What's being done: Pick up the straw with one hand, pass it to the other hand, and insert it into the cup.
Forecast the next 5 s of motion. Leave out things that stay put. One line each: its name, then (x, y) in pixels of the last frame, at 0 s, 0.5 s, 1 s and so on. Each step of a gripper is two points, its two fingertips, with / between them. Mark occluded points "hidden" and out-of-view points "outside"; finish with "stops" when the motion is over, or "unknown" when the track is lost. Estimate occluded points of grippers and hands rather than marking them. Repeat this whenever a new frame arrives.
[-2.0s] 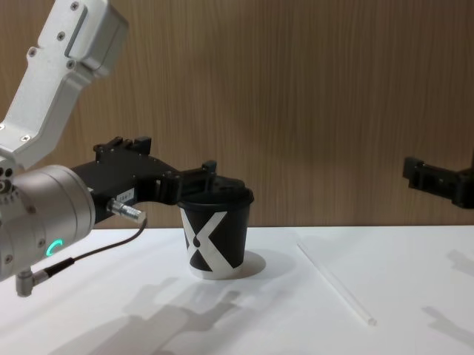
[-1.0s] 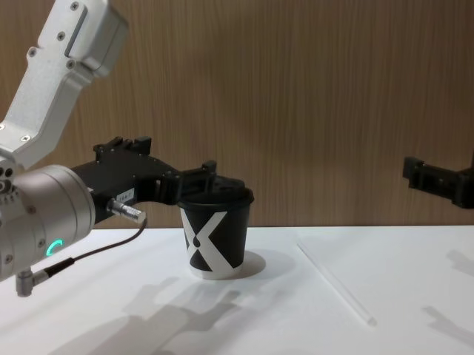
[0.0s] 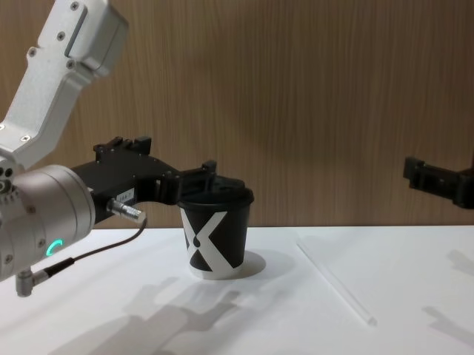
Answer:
right gripper: (410, 168)/(473, 154) (407, 176)/(469, 160) (405, 183)/(464, 166) (392, 193)/(450, 177) (368, 204)/(426, 189) (349, 213)/(408, 198) (339, 229)/(398, 212) (338, 250)/(398, 232) (335, 274)/(394, 252) (331, 291)/(388, 267) (328, 299)/(385, 275)

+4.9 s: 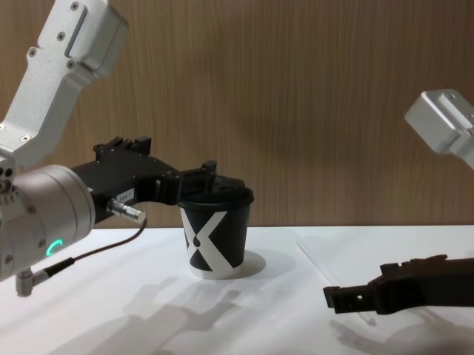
translucent white straw: (334, 280) (334, 280) (334, 280) (334, 280) (334, 280) (328, 280) (313, 280) (301, 280) (314, 268) (358, 246) (380, 219)
right gripper: (329, 297)/(385, 274) (326, 305)/(382, 283) (323, 308)/(380, 288) (321, 311)/(378, 292) (322, 313)/(373, 296) (330, 311)/(365, 300) (340, 310)/(358, 303) (347, 308)/(353, 306) (360, 295)/(366, 293) (406, 273)/(411, 270) (435, 247)/(439, 243)

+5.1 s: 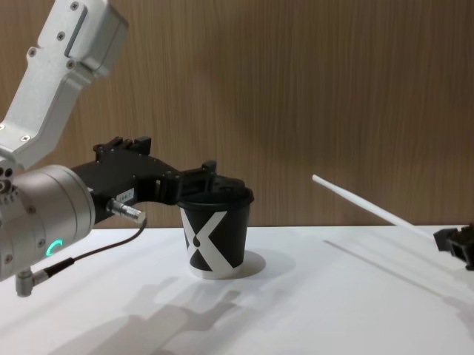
translucent white straw: (382, 213) (363, 183) (332, 150) (306, 126) (298, 119) stops
left gripper: (211, 169)/(145, 145) (211, 169)/(145, 145) (211, 169)/(145, 145) (211, 169)/(145, 145) (211, 169)/(145, 145) (213, 168)/(147, 146) (215, 167)/(150, 149) (220, 164)/(160, 161) (226, 138)/(174, 153) (232, 98)/(187, 131) (234, 72)/(198, 112)
right gripper: (439, 242)/(444, 237) (433, 209)/(436, 204) (416, 175)/(418, 169) (401, 150)/(402, 143) (398, 141)/(399, 134) stops

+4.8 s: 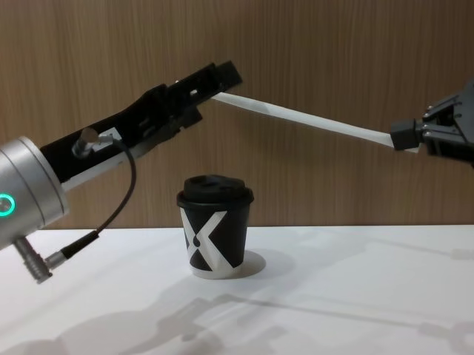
translucent white straw: (296, 116) (296, 116) (296, 116) (296, 116) (295, 114) (286, 120) (277, 125) (275, 119) (260, 98) (230, 80) (207, 73)
left gripper: (233, 73)/(195, 115) (236, 71)/(204, 108) (238, 68)/(212, 101) (238, 69)/(221, 93) (231, 77)/(226, 87) (230, 79)/(226, 87) (229, 79)/(226, 86) (231, 70)/(228, 76) (227, 44)/(224, 51) (201, 19)/(199, 25) (179, 8)/(177, 12)
right gripper: (396, 139)/(398, 132) (396, 139)/(398, 132) (396, 139)/(398, 132) (396, 139)/(398, 132) (396, 139)/(398, 131) (391, 145)/(394, 128) (385, 156)/(392, 121) (384, 166)/(394, 113) stops

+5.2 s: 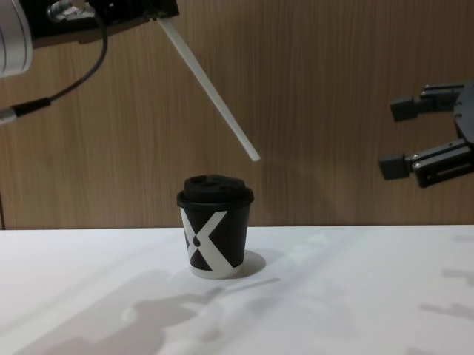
translucent white straw: (199, 71) (189, 72) (180, 78) (180, 83) (181, 87) (184, 89) (187, 94) (193, 102) (214, 143) (234, 183) (234, 183)
left gripper: (173, 5)/(170, 9) (170, 6)/(167, 9) (165, 13)/(163, 16) (167, 20)/(164, 23) (169, 26)/(167, 29) (173, 30)/(170, 33) (177, 36)/(174, 38) (185, 46)/(180, 47) (200, 53)/(183, 53) (217, 58)/(185, 57) (230, 65)/(187, 64)
right gripper: (384, 168)/(396, 111) (384, 168)/(396, 111) (384, 168)/(396, 111) (384, 168)/(396, 111) (384, 168)/(396, 111) (384, 168)/(396, 111) (384, 168)/(396, 111) (384, 168)/(396, 111) (384, 168)/(396, 111) (382, 156)/(396, 102) (373, 98)/(397, 56)

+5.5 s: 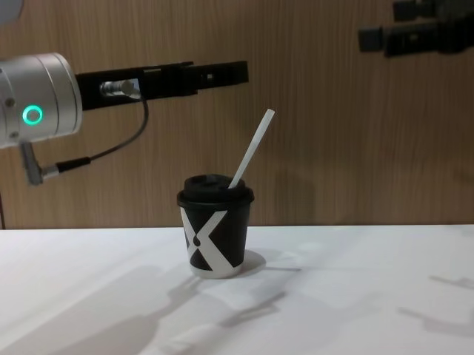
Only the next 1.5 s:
left gripper: (243, 72)/(190, 72) (255, 70)/(199, 74) (260, 69)/(202, 72) (261, 68)/(204, 71)

